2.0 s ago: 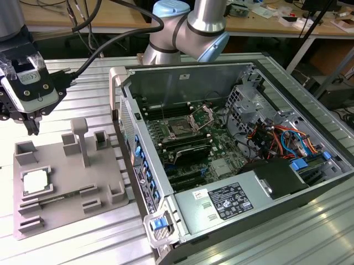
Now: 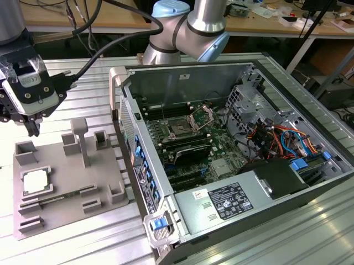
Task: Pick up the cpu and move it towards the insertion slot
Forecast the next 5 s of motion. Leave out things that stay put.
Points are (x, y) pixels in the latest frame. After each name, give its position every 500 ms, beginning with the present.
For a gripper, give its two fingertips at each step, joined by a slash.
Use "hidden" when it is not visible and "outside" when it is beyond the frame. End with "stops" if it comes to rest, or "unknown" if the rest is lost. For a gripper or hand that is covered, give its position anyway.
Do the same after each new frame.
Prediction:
gripper: (35, 130)/(35, 130) (35, 131)/(35, 131) (35, 131)/(34, 131) (34, 131)/(34, 131) (34, 132)/(34, 132) (34, 132)/(34, 132) (34, 133)/(34, 133) (33, 135)/(33, 135) (33, 136)/(32, 136) stops

